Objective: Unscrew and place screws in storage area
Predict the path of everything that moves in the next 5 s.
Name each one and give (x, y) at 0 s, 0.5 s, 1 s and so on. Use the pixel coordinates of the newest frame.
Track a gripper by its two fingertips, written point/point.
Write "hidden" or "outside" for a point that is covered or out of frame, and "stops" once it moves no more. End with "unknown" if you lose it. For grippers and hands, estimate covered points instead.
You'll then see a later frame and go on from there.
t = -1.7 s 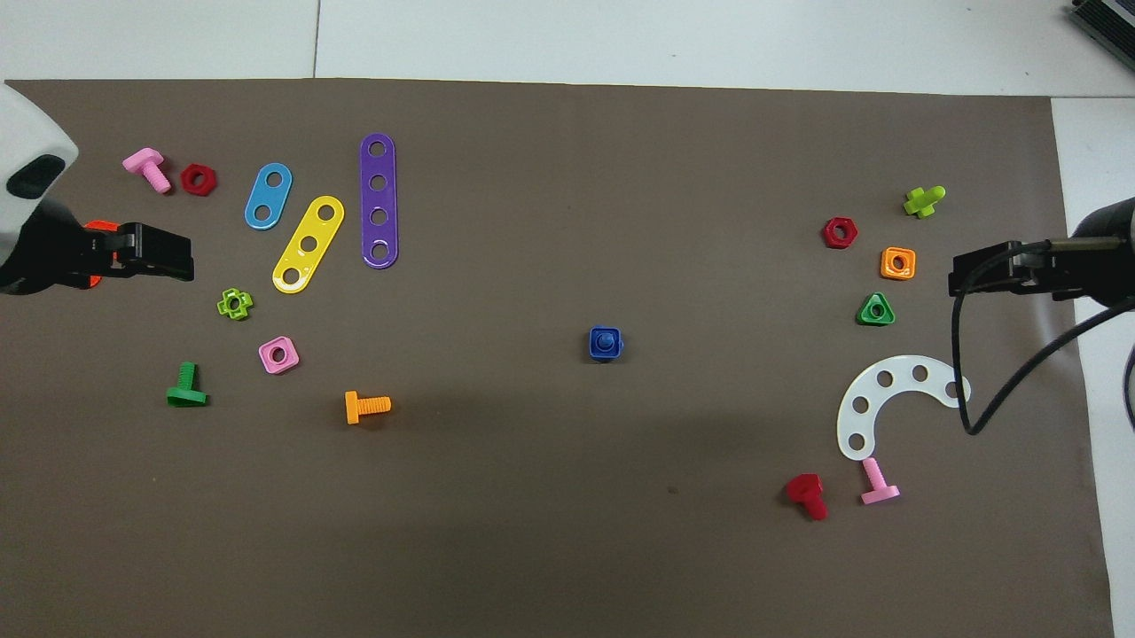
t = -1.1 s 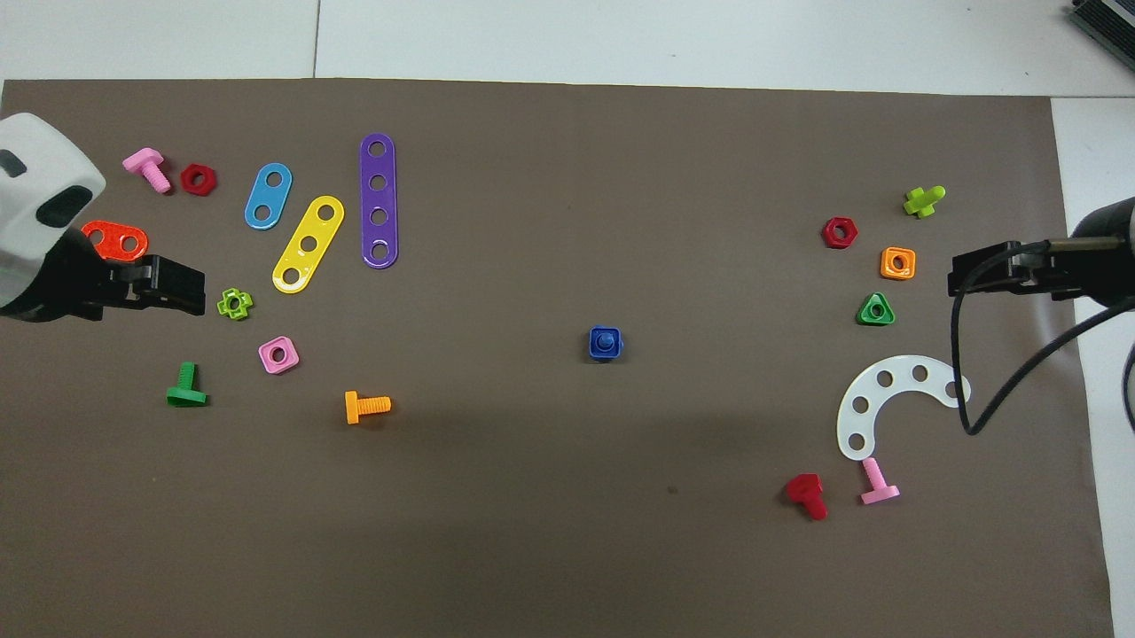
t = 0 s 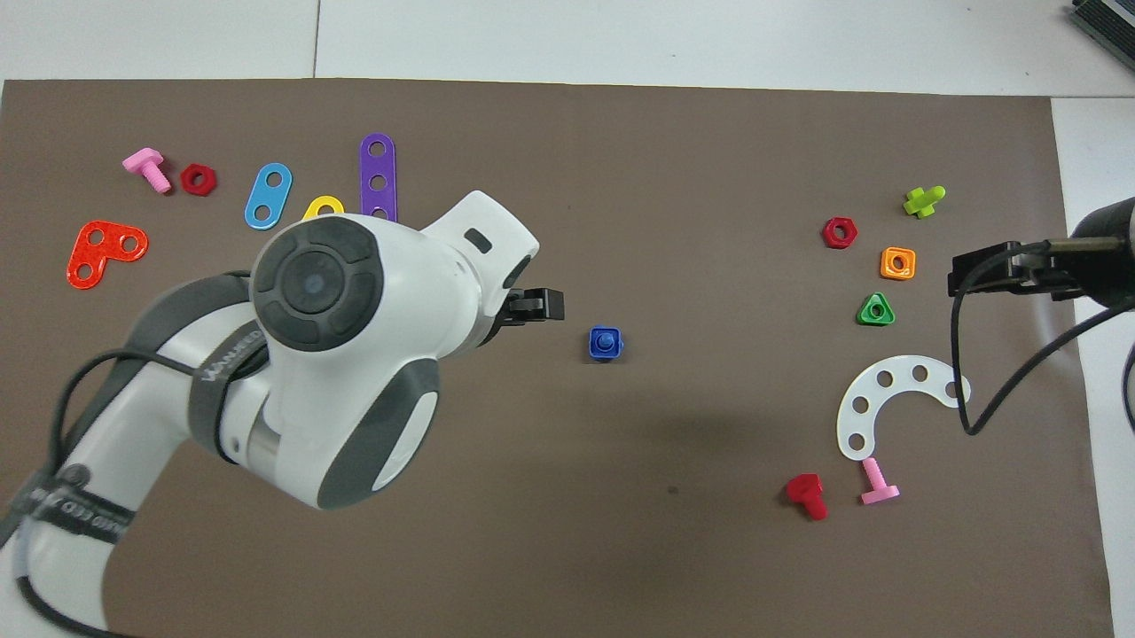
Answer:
robot's left gripper: (536, 305)/(457, 310) (622, 311)/(549, 312) (653, 334)/(589, 330) (635, 345)/(576, 339) (635, 343)/(577, 336) (630, 345)/(576, 338) (633, 342)/(579, 333) (632, 345)/(583, 337) (622, 343)/(592, 338) (619, 344)/(588, 339) (616, 325)/(584, 320)

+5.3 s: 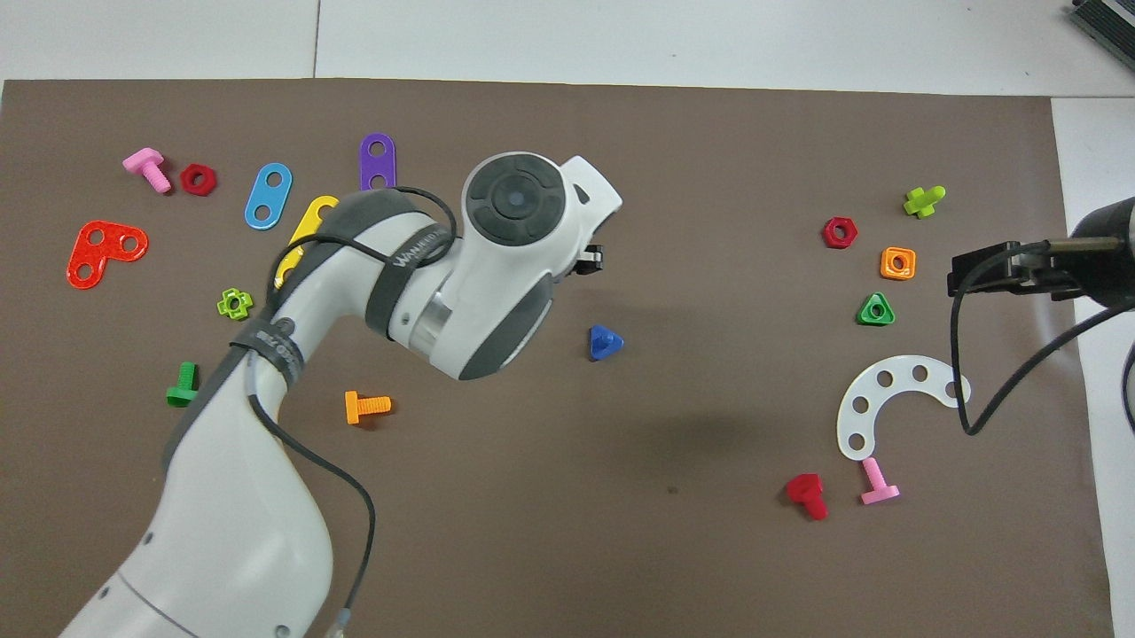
blue square nut: hidden (376, 246) (344, 291) (347, 303) stops
blue triangle-head screw: (605, 344) (605, 344) (605, 344) (605, 344) (605, 344) hidden hidden (658, 315) (716, 306) (779, 304) (800, 307)
robot's left gripper: (564, 266)/(530, 266) (404, 240)/(372, 238) (358, 289)/(327, 285) (360, 297)/(307, 289) (256, 294)/(190, 293) (136, 299)/(47, 301) (117, 273)/(21, 275) (116, 260)/(13, 262) (113, 261)/(11, 263) (132, 273)/(36, 276) (110, 267)/(5, 271)
robot's right gripper: (1061, 288)/(961, 285) (1045, 289)/(946, 288) (940, 282)/(851, 288) (764, 288)/(689, 293) (663, 306)/(601, 307) (637, 325)/(584, 328) (627, 332)/(595, 334) (631, 326)/(618, 326) (732, 290)/(719, 288) (813, 291)/(800, 290) (821, 299)/(806, 297)

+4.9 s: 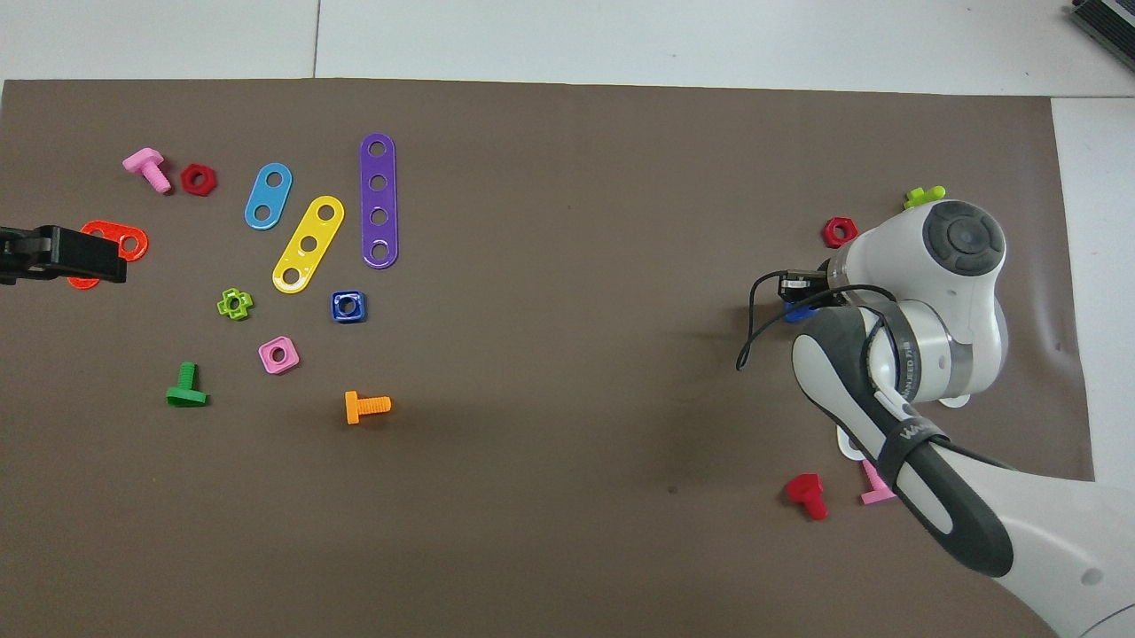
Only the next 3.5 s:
robot's right gripper: (819, 299)/(806, 297) (851, 289)/(800, 282) (935, 268)/(858, 261) (1056, 258)/(958, 255) (1099, 273)/(994, 268) (1090, 287)/(986, 283) (1082, 294)/(980, 290) (1078, 297)/(977, 293)

